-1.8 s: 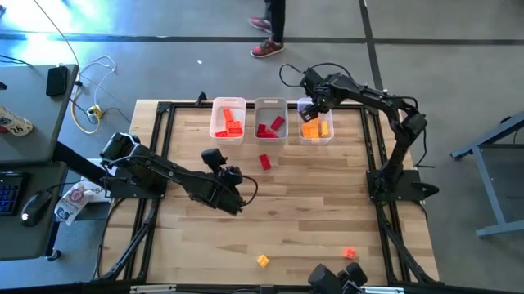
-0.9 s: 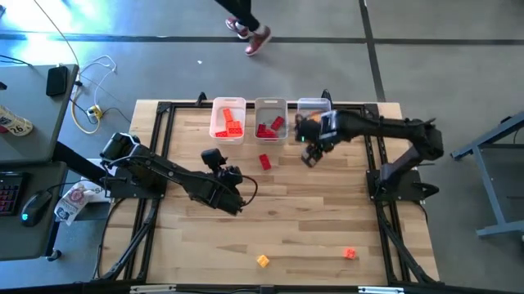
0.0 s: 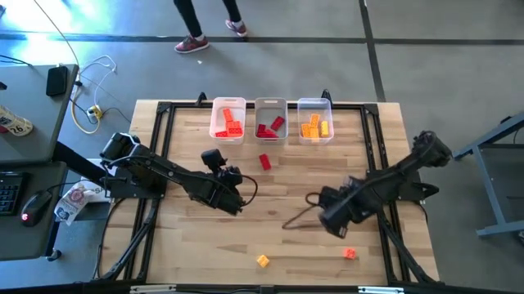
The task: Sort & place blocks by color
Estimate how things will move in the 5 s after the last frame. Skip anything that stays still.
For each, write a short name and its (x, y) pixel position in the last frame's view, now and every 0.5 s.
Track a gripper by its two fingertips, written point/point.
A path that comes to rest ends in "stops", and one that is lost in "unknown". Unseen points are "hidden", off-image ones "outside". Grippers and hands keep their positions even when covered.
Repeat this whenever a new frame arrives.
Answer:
robot's right gripper: (335, 214)/(340, 202) (352, 236)/(357, 223) (360, 254)/(363, 240) (356, 262)/(357, 248) (351, 261)/(352, 248) (360, 247)/(360, 235) (359, 245)/(361, 232) (350, 258)/(352, 246) (350, 260)/(351, 249) (347, 259)/(349, 250) (346, 255)/(348, 250)

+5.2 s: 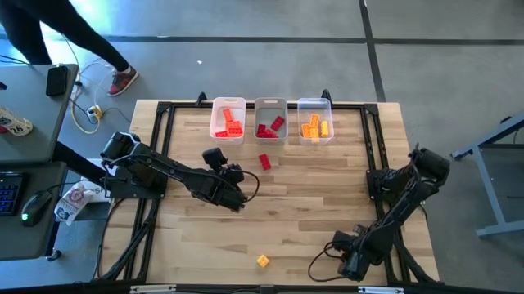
orange block: hidden hidden (292, 194) (273, 169) (251, 146) (240, 141) (237, 141) (237, 137) stops
robot's left gripper: (228, 159)/(232, 170) (231, 161)/(234, 172) (231, 161)/(233, 172) (225, 136)/(229, 148) (217, 124)/(220, 137) (223, 135)/(223, 147) (234, 140)/(232, 152) (237, 132)/(237, 145) (237, 133)/(237, 143) (237, 135)/(237, 139) (237, 138)/(237, 140)
robot's right gripper: (344, 256)/(346, 250) (316, 235)/(318, 229) (294, 203)/(297, 198) (276, 172)/(278, 166) (250, 149)/(251, 142) (239, 148)/(238, 141) (236, 143)/(236, 136) (235, 139)/(235, 132) (235, 140)/(235, 134) stops

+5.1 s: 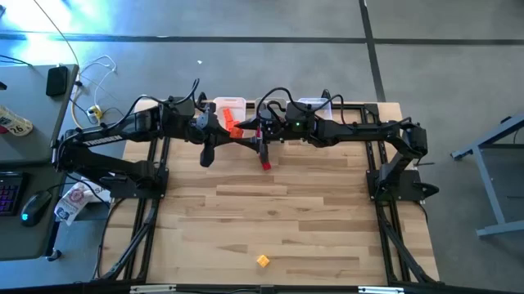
orange block: (236, 133) (238, 128) (239, 128) (239, 128) (241, 127) (240, 119) (236, 117) (231, 121) (228, 123) stops
robot's left gripper: (236, 137)/(236, 139) (239, 134)/(239, 134) (241, 138)/(241, 138) (240, 137)/(241, 139) (238, 135)/(239, 143) (221, 113)/(224, 121) (206, 125)/(209, 132) (213, 142)/(216, 149) (217, 152)/(219, 158) stops
robot's right gripper: (235, 141)/(235, 129) (235, 139)/(236, 126) (236, 138)/(236, 131) (236, 136)/(236, 130) (240, 134)/(239, 128) (239, 122)/(239, 115) (231, 120)/(233, 114) (226, 123)/(228, 118) (223, 128)/(227, 122) (230, 130)/(234, 122) (249, 143)/(252, 133)

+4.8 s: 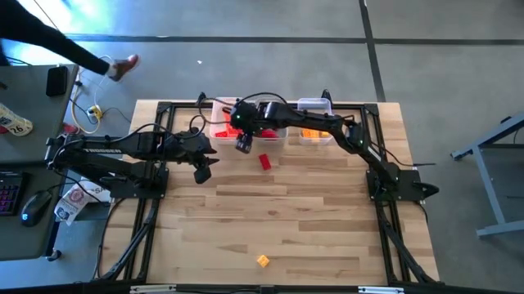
robot's right gripper: (239, 138)/(243, 129) (259, 149)/(261, 139) (272, 149)/(274, 139) (278, 154)/(280, 143) (284, 157)/(286, 146) (280, 156)/(286, 146) (273, 153)/(281, 146) (263, 154)/(271, 148) (262, 162)/(270, 156) (261, 165)/(269, 161) (262, 166)/(270, 161)

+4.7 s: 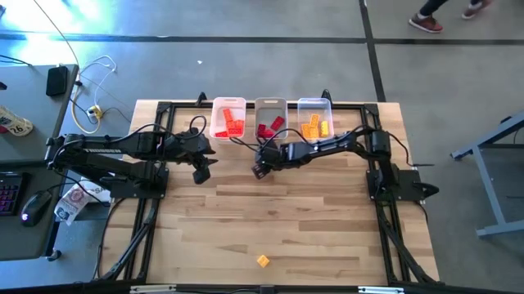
robot's left gripper: (216, 154)/(217, 161) (216, 154)/(218, 160) (216, 154)/(218, 160) (215, 154)/(217, 161) (216, 154)/(218, 161) (218, 153)/(220, 160) (222, 162)/(223, 169) stops
robot's right gripper: (261, 165)/(269, 160) (263, 166)/(269, 162) (260, 167)/(264, 163) (255, 152)/(259, 148) (264, 129)/(268, 125) (271, 125)/(276, 120) (270, 126)/(277, 119) (259, 141)/(266, 132) (255, 175)/(261, 165) (257, 206)/(261, 194) (264, 231)/(267, 219)

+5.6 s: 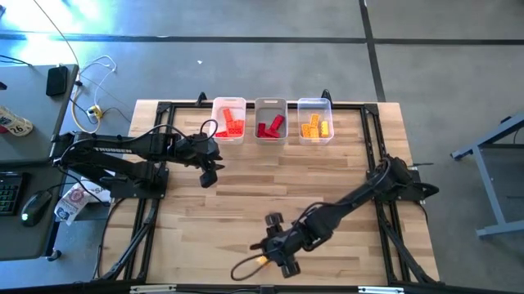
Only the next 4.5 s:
robot's right gripper: (271, 257)/(267, 243) (270, 265)/(262, 254) (266, 267)/(258, 257) (266, 269)/(258, 260) (267, 269)/(258, 260) (266, 266)/(257, 257) (266, 269)/(258, 260) (265, 264)/(261, 259) (265, 222)/(263, 216) (276, 183)/(276, 177)

